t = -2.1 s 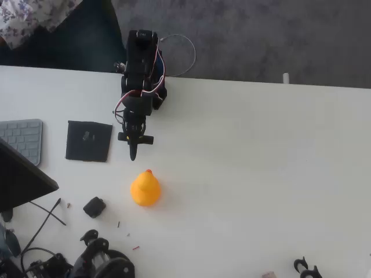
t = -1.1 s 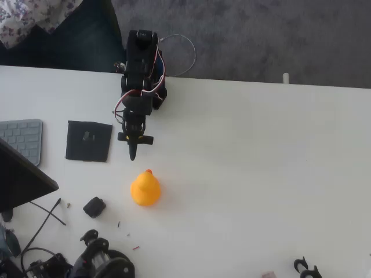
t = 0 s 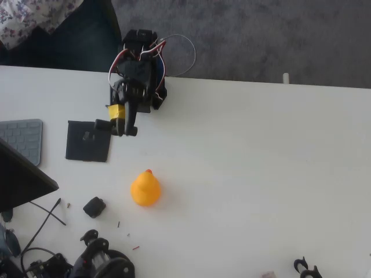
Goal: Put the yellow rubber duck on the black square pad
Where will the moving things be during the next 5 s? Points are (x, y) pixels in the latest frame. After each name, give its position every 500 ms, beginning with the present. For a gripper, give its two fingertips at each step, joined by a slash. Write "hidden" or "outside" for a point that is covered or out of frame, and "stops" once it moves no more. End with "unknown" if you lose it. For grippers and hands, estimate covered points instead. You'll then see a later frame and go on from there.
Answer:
black robot gripper: (120, 136)/(127, 135) (118, 167)/(131, 171) (122, 168)/(137, 172) (126, 166)/(141, 168) (129, 160)/(144, 162) (130, 163)/(160, 164) (123, 177)/(155, 179) (129, 179)/(161, 181) (135, 182)/(166, 184) (133, 183)/(160, 185) (132, 183)/(153, 186)

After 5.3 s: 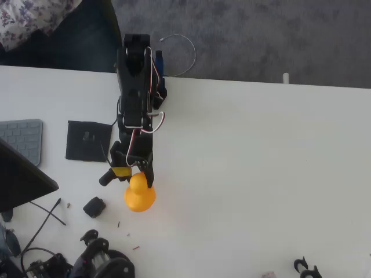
yellow rubber duck: (140, 193) (122, 186) (104, 176) (104, 160) (94, 146) (75, 129) (72, 124) (73, 125) (79, 132) (86, 138) (88, 140)
black robot gripper: (130, 184)/(150, 187) (117, 176)/(133, 182) (102, 167)/(115, 175) (103, 152)/(114, 160) (96, 138)/(105, 147) (78, 122)/(85, 131) (74, 117)/(80, 127) (75, 119)/(80, 129) (80, 126)/(85, 136) (86, 131)/(94, 144) (88, 132)/(97, 148)

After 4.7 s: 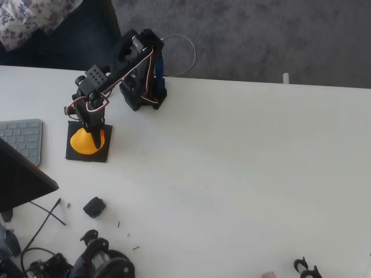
black robot gripper: (88, 133)/(98, 148) (86, 131)/(98, 148) (82, 127)/(101, 147) (72, 117)/(92, 142) (67, 114)/(94, 139) (80, 125)/(117, 144) (96, 138)/(140, 144) (108, 143)/(149, 138) (117, 145)/(141, 141) (125, 147)/(131, 155) (130, 148)/(126, 164)

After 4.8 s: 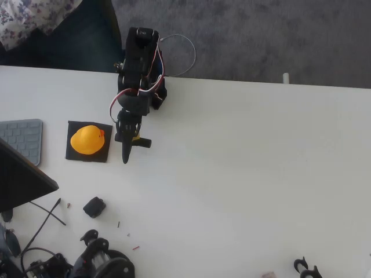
black robot gripper: (129, 148)/(125, 163) (130, 148)/(127, 164) (132, 148)/(128, 164) (131, 149)/(128, 163) (130, 150)/(127, 162) (137, 151)/(136, 163) (138, 151)/(135, 163) (139, 151)/(135, 163) (138, 151)/(135, 162) (138, 152)/(136, 159) (138, 153)/(137, 158)

